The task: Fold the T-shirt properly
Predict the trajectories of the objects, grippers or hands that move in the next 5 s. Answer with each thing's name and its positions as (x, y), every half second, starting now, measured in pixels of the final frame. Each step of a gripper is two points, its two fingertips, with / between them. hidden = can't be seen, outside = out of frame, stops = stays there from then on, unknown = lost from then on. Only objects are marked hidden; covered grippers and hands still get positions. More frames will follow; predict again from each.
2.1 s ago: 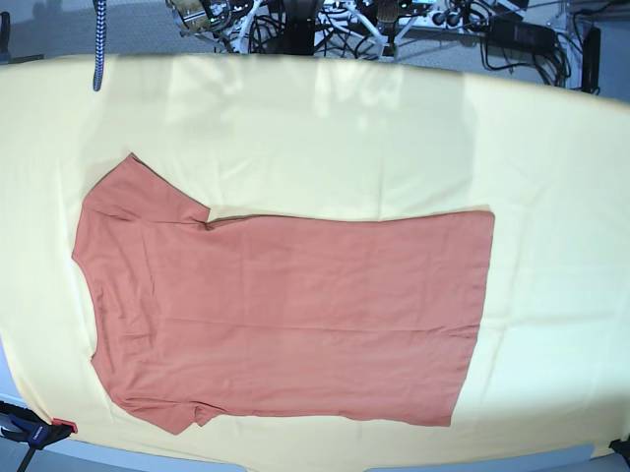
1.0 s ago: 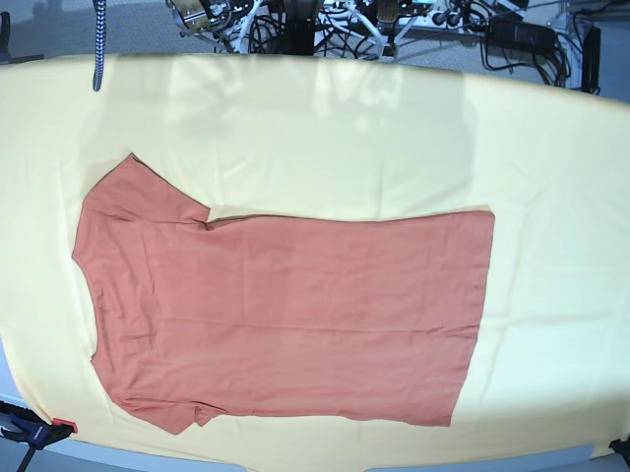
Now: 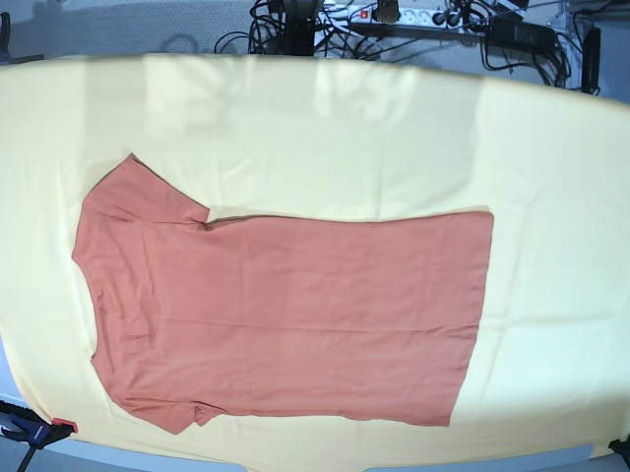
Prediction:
salmon-red T-shirt: (274, 309) (274, 309) (274, 309) (273, 309) (273, 309) (273, 310) (273, 312) (273, 304) (275, 269) (279, 226) (277, 207)
robot's left gripper: outside (423, 6)/(423, 6) (469, 108)/(469, 107) (478, 165)/(477, 164) (484, 242)/(470, 204) (455, 255)/(451, 237) (451, 246)/(451, 243) (468, 228)/(468, 225) (475, 176)/(475, 172) (490, 145)/(490, 141) (486, 115)/(487, 111)
robot's right gripper: outside outside (129, 84)/(128, 85) (173, 163)/(164, 170) (167, 160)/(149, 175) (149, 160)/(121, 182) (141, 166)/(118, 188) (107, 186)/(105, 188) (107, 136)/(105, 138) (103, 83)/(101, 85) (101, 84)/(99, 86)

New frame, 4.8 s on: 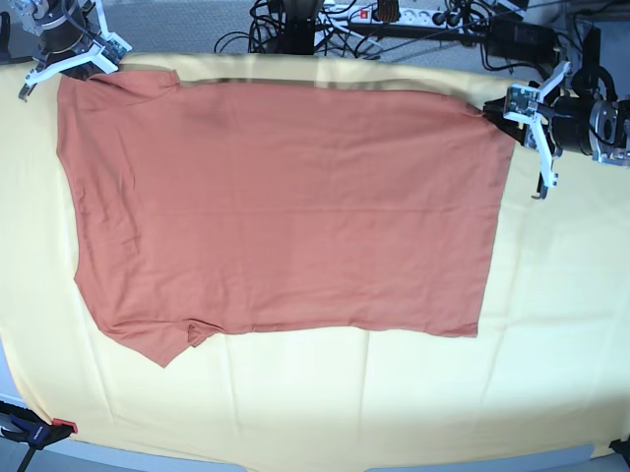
salmon-red T-shirt: (277, 206) (277, 208) (277, 223) (277, 241) stops
robot's left gripper: (486, 115)/(487, 111) (484, 119)/(485, 116) (471, 168)/(471, 164) (480, 208)/(480, 205) (481, 212)/(481, 209) (491, 249)/(484, 211) (486, 179)/(491, 138) (487, 182)/(492, 141) (485, 182)/(490, 141) (496, 188)/(499, 148) (469, 182)/(469, 164)
robot's right gripper: (86, 77)/(84, 79) (113, 113)/(111, 115) (104, 169)/(102, 171) (97, 192)/(95, 194) (91, 211)/(89, 212) (91, 228)/(68, 241) (117, 160)/(99, 187) (95, 151)/(78, 175) (83, 165)/(81, 168) stops

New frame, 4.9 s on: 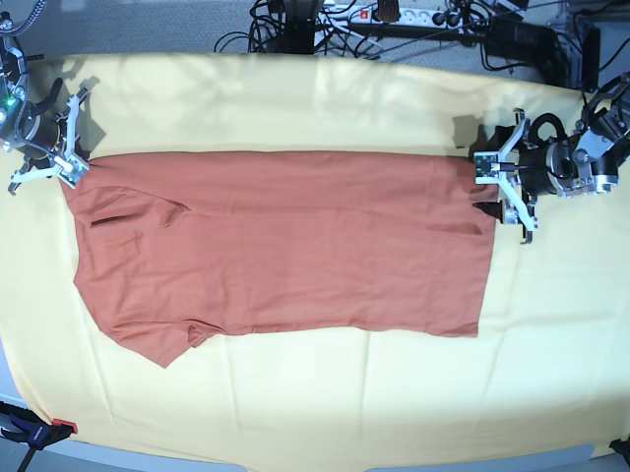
salmon-red T-shirt: (277, 244) (279, 238) (276, 214) (275, 194) (277, 189) stops
robot's left gripper: (473, 194)/(473, 156) (480, 163)/(480, 160) (491, 144)/(491, 141) (488, 139)/(489, 136) (494, 140)/(496, 124) (519, 234)/(508, 200) (519, 289)/(499, 277) (463, 282)/(445, 274) (453, 275)/(451, 274) stops
robot's right gripper: (83, 166)/(81, 168) (86, 160)/(84, 163) (80, 120)/(78, 123) (79, 94)/(77, 97) (85, 79)/(71, 106) (69, 119)/(52, 150) (56, 148)/(37, 178) (66, 158)/(45, 188) (70, 253)/(41, 268) (83, 303)/(63, 299) (114, 300)/(98, 292)

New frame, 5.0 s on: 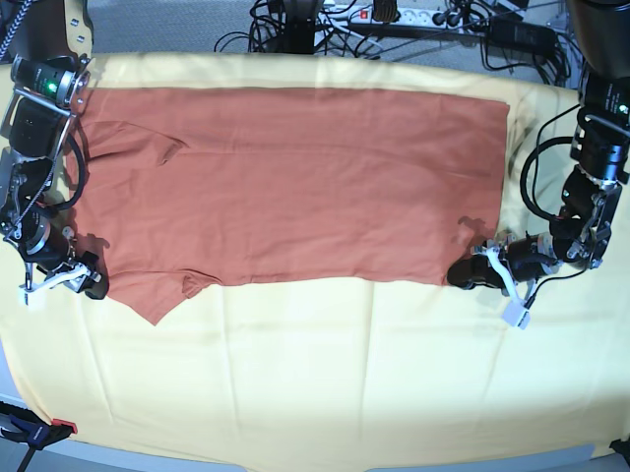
salmon-red T-shirt: (279, 188) (279, 189) (279, 206) (277, 213) (277, 213) (277, 210) (277, 207) (277, 198) (267, 187) (258, 179) (258, 179)
robot's left gripper: (453, 276)/(451, 275) (453, 278)/(451, 277) (461, 314)/(459, 313) (456, 321)/(454, 320) (428, 319)/(426, 317) (452, 304)/(450, 302) (476, 321)/(475, 319) (472, 280)/(470, 278) (473, 225)/(472, 223) (466, 178)/(460, 165) (465, 185)/(455, 165)
robot's right gripper: (114, 300)/(98, 292) (110, 297)/(108, 296) (94, 316)/(91, 315) (105, 315)/(102, 314) (94, 310)/(92, 310) (86, 294)/(83, 295) (88, 300)/(86, 300) (94, 287)/(92, 287) (88, 282)/(86, 282) (95, 281)/(78, 281) (145, 278)/(125, 279)

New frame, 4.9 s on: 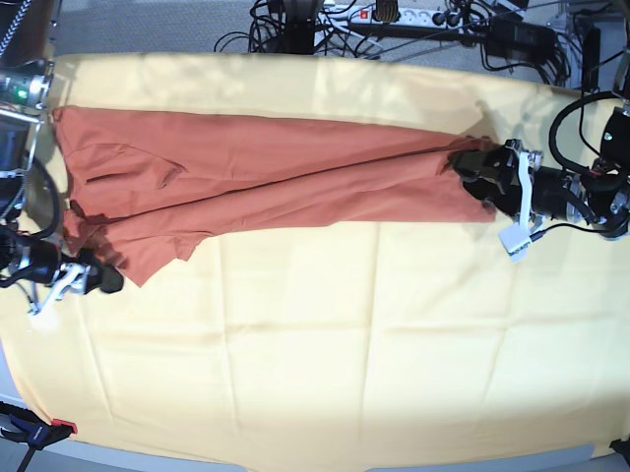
robot's left gripper: (465, 185)/(455, 165) (466, 185)/(456, 165) (465, 186)/(456, 166) (465, 186)/(455, 166) (466, 186)/(456, 165) (467, 187)/(457, 167) (478, 197)/(468, 177) (520, 253)/(507, 233) (587, 240)/(575, 236) (539, 189)/(528, 188) (482, 188)/(473, 185)
robot's right gripper: (129, 288)/(109, 288) (147, 267)/(130, 270) (157, 263)/(156, 264) (145, 273)/(144, 274) (129, 228)/(128, 229) (115, 172)/(114, 173) (121, 161)/(112, 171) (115, 170)/(112, 175) (129, 182)/(128, 183) (129, 175)/(128, 175) (130, 174)/(129, 175)

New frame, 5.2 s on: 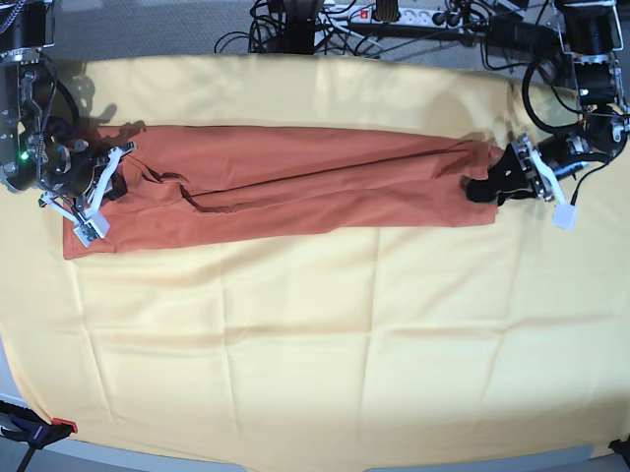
salmon-red T-shirt: (268, 184) (268, 184) (268, 184) (268, 184) (268, 184) (268, 184) (268, 184) (268, 184) (270, 181) (253, 183) (229, 185)
robot's left gripper: (462, 185)/(453, 181) (478, 190)/(469, 187) (528, 190)/(515, 190) (490, 181)/(478, 178) (516, 188)/(500, 187) (500, 181)/(487, 179) (475, 177)/(461, 173) (452, 171)/(450, 170) (464, 175)/(462, 174) (434, 186)/(433, 185) (345, 210)/(344, 209)

